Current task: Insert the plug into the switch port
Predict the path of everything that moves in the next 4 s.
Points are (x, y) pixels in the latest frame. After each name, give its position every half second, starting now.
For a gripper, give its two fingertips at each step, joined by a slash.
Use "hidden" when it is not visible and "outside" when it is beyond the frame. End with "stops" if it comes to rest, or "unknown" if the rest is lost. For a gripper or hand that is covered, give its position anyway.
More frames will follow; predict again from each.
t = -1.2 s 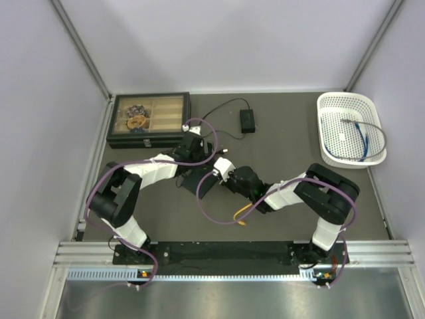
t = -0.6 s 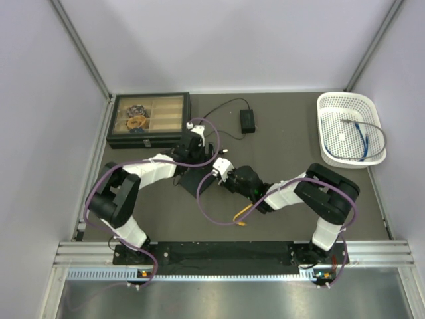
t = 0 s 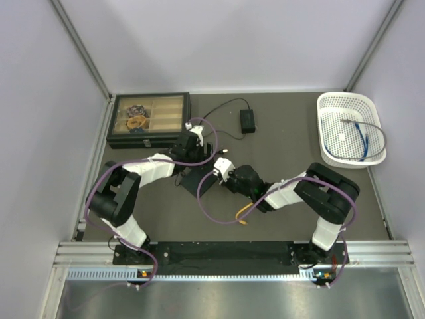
black network switch: (199, 180) (200, 180) (202, 180) (205, 180) (211, 183) (214, 186) (217, 187) (220, 189) (222, 191)
yellow ethernet cable: (242, 201) (242, 199) (243, 197) (246, 196) (253, 196) (257, 198) (259, 201) (261, 204) (263, 207)
robot's left gripper: (200, 164)/(216, 165) (201, 164)/(216, 166) (202, 163)/(217, 166) (205, 164)/(219, 168) (207, 168)/(221, 170) (213, 174)/(227, 177) (215, 176)/(230, 178) stops
robot's right gripper: (222, 177)/(223, 176) (222, 176)/(223, 175) (223, 174)/(224, 173) (224, 173)/(225, 172) (220, 168)/(223, 164) (227, 173)/(233, 164) (237, 187)/(245, 176) (243, 190)/(251, 181) (243, 191)/(249, 185)

